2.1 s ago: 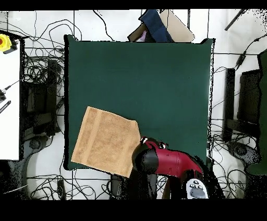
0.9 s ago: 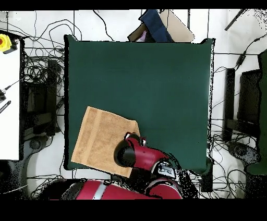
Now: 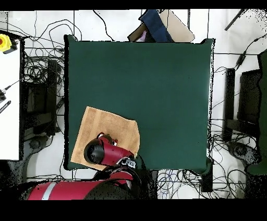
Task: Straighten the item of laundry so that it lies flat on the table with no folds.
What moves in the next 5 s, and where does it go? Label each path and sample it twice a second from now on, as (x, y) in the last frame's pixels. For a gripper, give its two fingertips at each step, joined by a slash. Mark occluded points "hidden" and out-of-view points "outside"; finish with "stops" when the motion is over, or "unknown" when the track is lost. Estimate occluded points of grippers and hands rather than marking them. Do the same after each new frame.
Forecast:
tan hand towel: (106, 141) (106, 141) (106, 141) (106, 141) (106, 141) (105, 141) (105, 141) (104, 140) (102, 138) (95, 134) (91, 132)
gripper: (108, 135)/(114, 139) (108, 135)/(114, 139) (108, 135)/(114, 139) (108, 135)/(113, 139) (108, 135)/(113, 139) (107, 135)/(112, 140) (107, 134)/(111, 140) (107, 134)/(111, 140) (104, 133)/(108, 139) (94, 129)/(97, 135) (91, 128)/(95, 133)

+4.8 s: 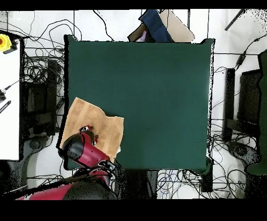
tan hand towel: (91, 133) (90, 132) (85, 134) (82, 136) stops
gripper: (92, 128)/(96, 134) (91, 127)/(95, 133) (88, 127)/(92, 133) (68, 140)/(73, 146) (78, 134)/(83, 140) (106, 118)/(111, 124) (122, 116)/(126, 122) (121, 117)/(126, 122) (110, 121)/(116, 126) (102, 118)/(108, 123) (107, 117)/(113, 122)

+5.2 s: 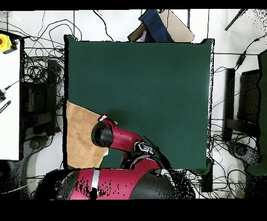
gripper: (107, 117)/(113, 122) (107, 117)/(113, 122) (108, 116)/(113, 120) (110, 114)/(116, 117) (116, 110)/(122, 112) (132, 110)/(138, 113) (134, 127)/(139, 132) (116, 134)/(121, 138) (98, 137)/(104, 141) (93, 139)/(99, 142) (94, 138)/(100, 141)

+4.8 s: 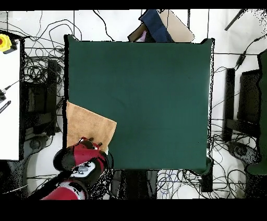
tan hand towel: (81, 137) (81, 137) (86, 133) (101, 116) (117, 106) (130, 105) (136, 107) (136, 107) (135, 108) stops
gripper: (93, 139)/(99, 142) (95, 137)/(100, 141) (99, 131)/(104, 135) (117, 106)/(122, 109) (133, 99)/(138, 102) (148, 103)/(154, 106) (154, 106)/(160, 108) (154, 106)/(160, 108) (150, 109)/(157, 112) (141, 119)/(147, 122) (131, 119)/(138, 122)

